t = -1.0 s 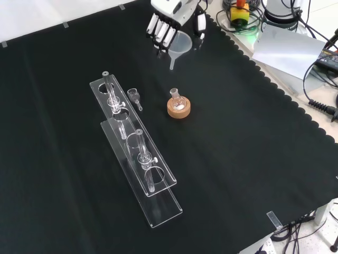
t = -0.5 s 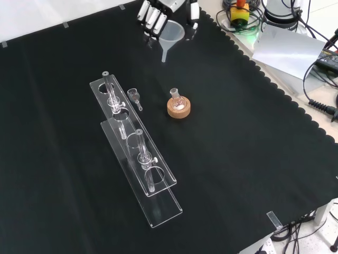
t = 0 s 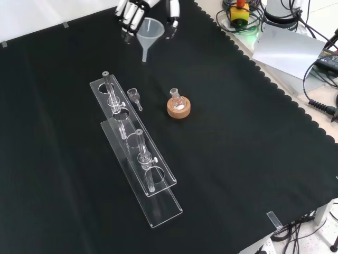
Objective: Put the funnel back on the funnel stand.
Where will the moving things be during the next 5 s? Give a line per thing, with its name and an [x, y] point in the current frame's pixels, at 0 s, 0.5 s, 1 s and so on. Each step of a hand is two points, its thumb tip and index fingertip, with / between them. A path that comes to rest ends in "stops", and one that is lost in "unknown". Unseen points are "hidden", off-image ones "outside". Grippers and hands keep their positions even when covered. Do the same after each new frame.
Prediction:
translucent plastic funnel: [149, 34] [120, 38] [110, 46] [101, 54] [98, 55] [101, 52] [107, 51] [109, 53] [106, 57] [104, 60] [102, 64]
white five-fingered robot hand: [167, 38]/[132, 41] [139, 42]/[100, 44] [130, 52]/[91, 53] [120, 61]/[81, 63] [118, 63]/[79, 66] [122, 61]/[82, 64] [127, 61]/[88, 64] [129, 63]/[89, 65] [126, 65]/[86, 68] [123, 68]/[84, 71] [121, 71]/[82, 76]

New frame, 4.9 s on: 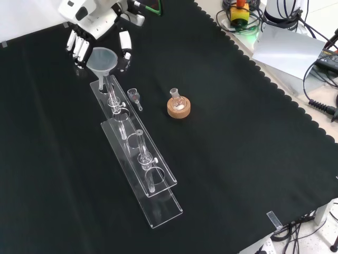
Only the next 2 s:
translucent plastic funnel: [102, 63] [101, 68] [100, 71] [103, 79] [105, 81]
white five-fingered robot hand: [121, 70]/[82, 75] [119, 76]/[82, 81] [119, 78]/[81, 84] [120, 78]/[77, 84] [127, 72]/[79, 78]

